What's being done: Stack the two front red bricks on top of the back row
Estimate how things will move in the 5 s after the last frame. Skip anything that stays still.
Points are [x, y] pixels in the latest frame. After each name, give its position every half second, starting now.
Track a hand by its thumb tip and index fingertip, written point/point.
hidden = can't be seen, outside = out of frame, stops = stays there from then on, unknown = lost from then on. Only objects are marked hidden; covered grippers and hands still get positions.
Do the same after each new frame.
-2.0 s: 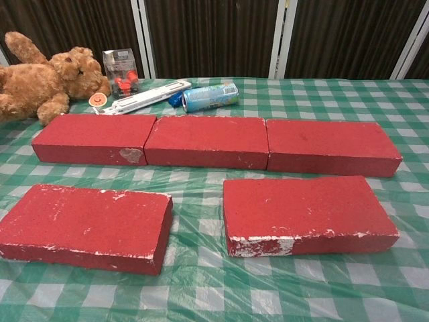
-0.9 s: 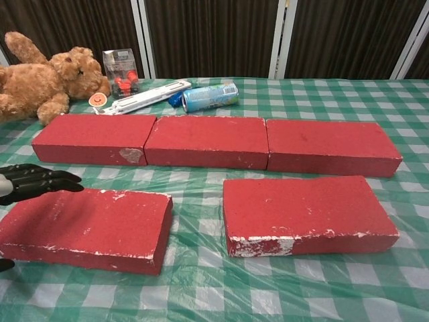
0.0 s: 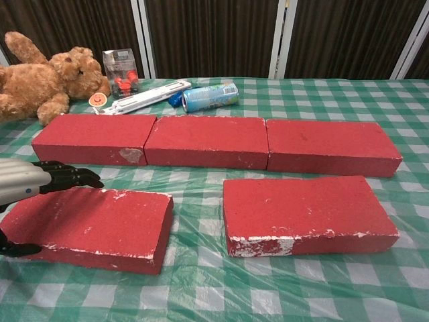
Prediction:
red brick with chipped edges: [86, 227] [86, 227] [88, 226] [90, 223] [91, 222] [91, 221] [81, 208] [78, 172] [105, 118] [132, 112] [145, 117]
left robot hand: [42, 248]/[104, 186] [40, 248]/[103, 188] [40, 247]/[105, 191] [44, 247]/[109, 188] [46, 246]/[111, 186] [48, 243]/[111, 184] [43, 235]/[101, 170] [44, 201]/[95, 135] [76, 143]/[118, 87] [107, 134]/[140, 86] [121, 137]/[153, 92]

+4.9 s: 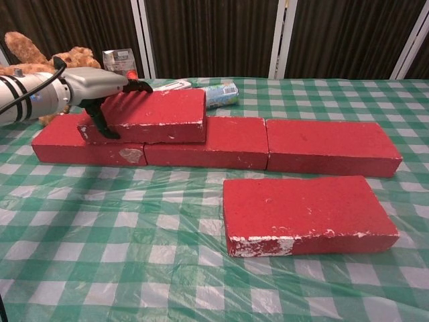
left robot hand: [120, 137]/[152, 91] [123, 137]/[156, 93] [122, 140]/[156, 96] [121, 141]/[154, 98] [121, 141]/[155, 100] [120, 139]/[156, 99] [115, 135]/[153, 88] outside outside outside outside
right robot hand: outside outside outside outside outside outside outside [428, 225]/[383, 146] [379, 239]/[332, 158] [322, 248]/[281, 171] [308, 248]/[270, 172]

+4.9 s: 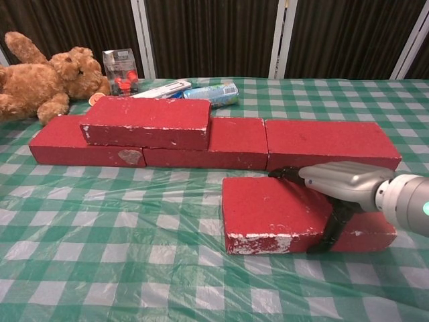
red brick with white patch: [304, 215] [308, 202] [320, 99] [313, 85] [292, 111] [285, 117] [280, 121] [277, 124] [276, 126] stops
right robot hand: [308, 251]/[269, 175] [308, 236]/[274, 160] [318, 134]/[295, 58] [311, 111]/[286, 54] [292, 136]/[265, 82] [285, 141]/[261, 88] [279, 146]/[256, 93] [275, 148]/[254, 95] [272, 149]/[252, 97] [271, 151]/[249, 99] [270, 151]/[249, 99]

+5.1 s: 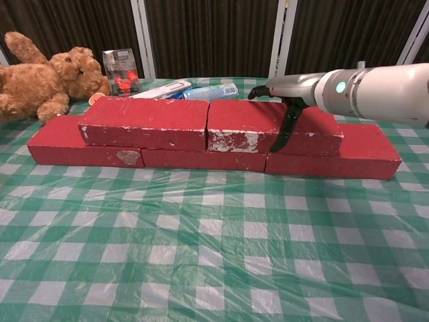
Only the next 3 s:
right robot hand: [270, 151]/[249, 99] [282, 140]/[259, 85] [358, 132]/[328, 74] [377, 158]/[344, 111] [366, 169]/[333, 121] [395, 156]/[359, 91] outside

